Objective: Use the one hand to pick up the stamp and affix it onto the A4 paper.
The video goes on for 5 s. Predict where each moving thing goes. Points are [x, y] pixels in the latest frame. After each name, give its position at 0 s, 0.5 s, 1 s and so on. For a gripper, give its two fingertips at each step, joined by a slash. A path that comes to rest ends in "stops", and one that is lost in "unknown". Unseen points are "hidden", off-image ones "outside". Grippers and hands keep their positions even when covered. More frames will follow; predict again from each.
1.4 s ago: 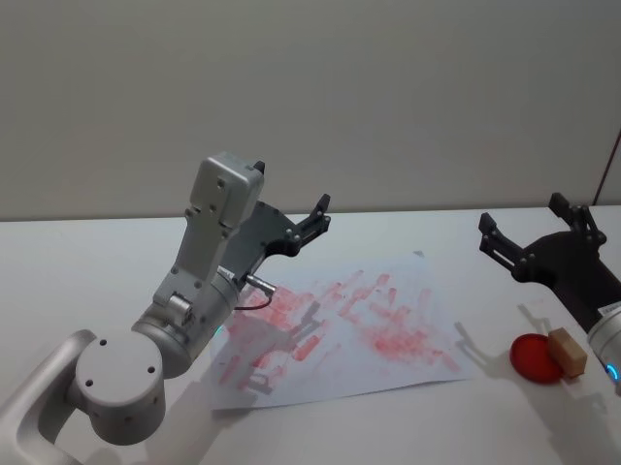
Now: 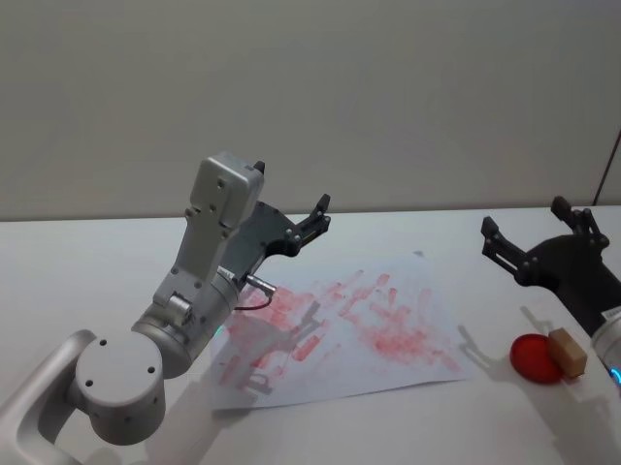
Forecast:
wooden block stamp: [567, 353] [567, 353] [567, 353] [567, 353] [567, 353] [569, 351] [559, 341] [528, 319] [497, 297] [469, 298] [443, 314]
robot's right gripper: [487, 226]/[553, 206] [520, 273]/[587, 254] [544, 319]/[611, 301] [549, 355]/[614, 336] [547, 366]/[610, 346] [558, 364]/[594, 352] [570, 362]/[584, 357] [558, 343]/[572, 337] [512, 308]/[525, 301] [449, 313]/[459, 305] [420, 352]/[430, 344]

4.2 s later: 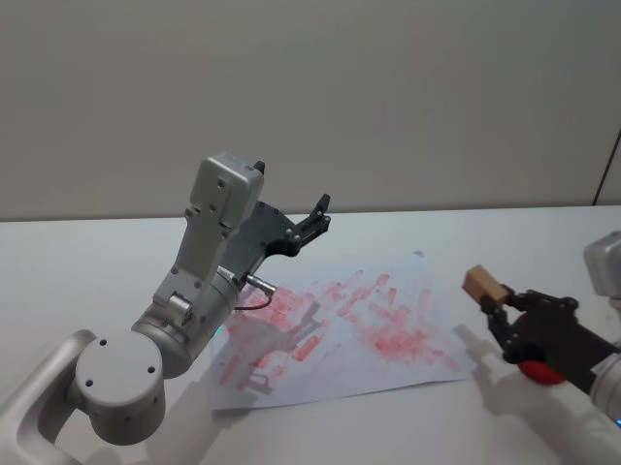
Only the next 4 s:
wooden block stamp: [485, 288] [459, 304] [433, 321] [407, 337] [458, 323] [508, 309] [554, 303] [578, 325] [565, 333]
robot's right gripper: [487, 303]/[499, 296] [432, 327]/[442, 319] [417, 359]/[427, 350] [409, 350]/[419, 341] [414, 289]/[425, 281] [482, 277]/[494, 270] [561, 324]/[574, 319] [578, 341]/[592, 336] [564, 349]/[577, 344]

